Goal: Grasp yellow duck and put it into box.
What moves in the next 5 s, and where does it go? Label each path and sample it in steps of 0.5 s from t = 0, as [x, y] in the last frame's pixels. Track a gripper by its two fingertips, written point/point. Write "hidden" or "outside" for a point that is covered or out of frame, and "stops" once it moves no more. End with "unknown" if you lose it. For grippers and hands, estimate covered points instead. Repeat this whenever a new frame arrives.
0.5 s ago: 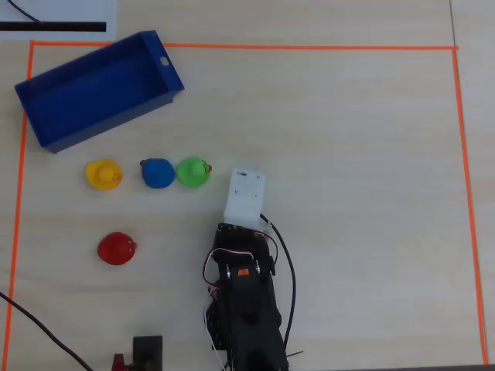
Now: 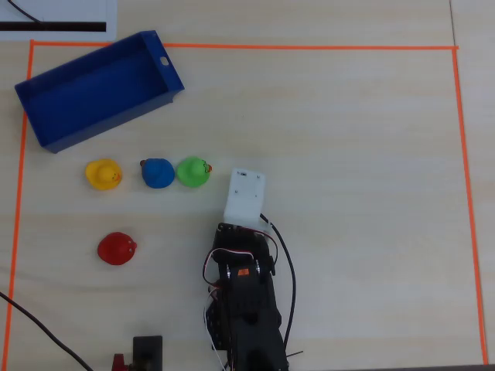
gripper: [236, 228]/[236, 228] [236, 228]/[236, 228] [236, 228]/[236, 228] [236, 228]/[236, 228] [236, 228]/[236, 228] [242, 214]/[235, 211] [177, 203]/[151, 196] [129, 190]/[102, 181] [118, 189]/[90, 180] [119, 186]/[86, 177] [121, 179]/[95, 172]

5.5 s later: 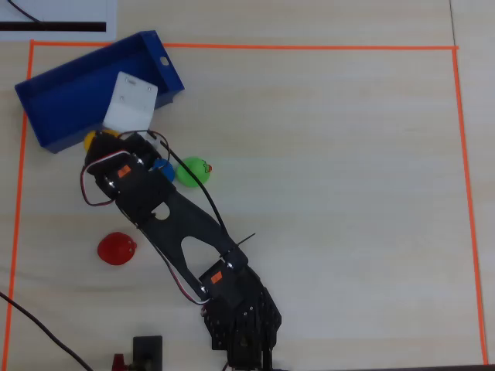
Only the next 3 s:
yellow rubber duck: [101, 145] [73, 104] [75, 111] stops
gripper: [114, 153]/[109, 151] [83, 109]/[79, 107] [79, 111]/[65, 105] [99, 99]/[70, 88] [212, 163]/[212, 163] [240, 223]/[240, 223] [242, 227]/[242, 227]

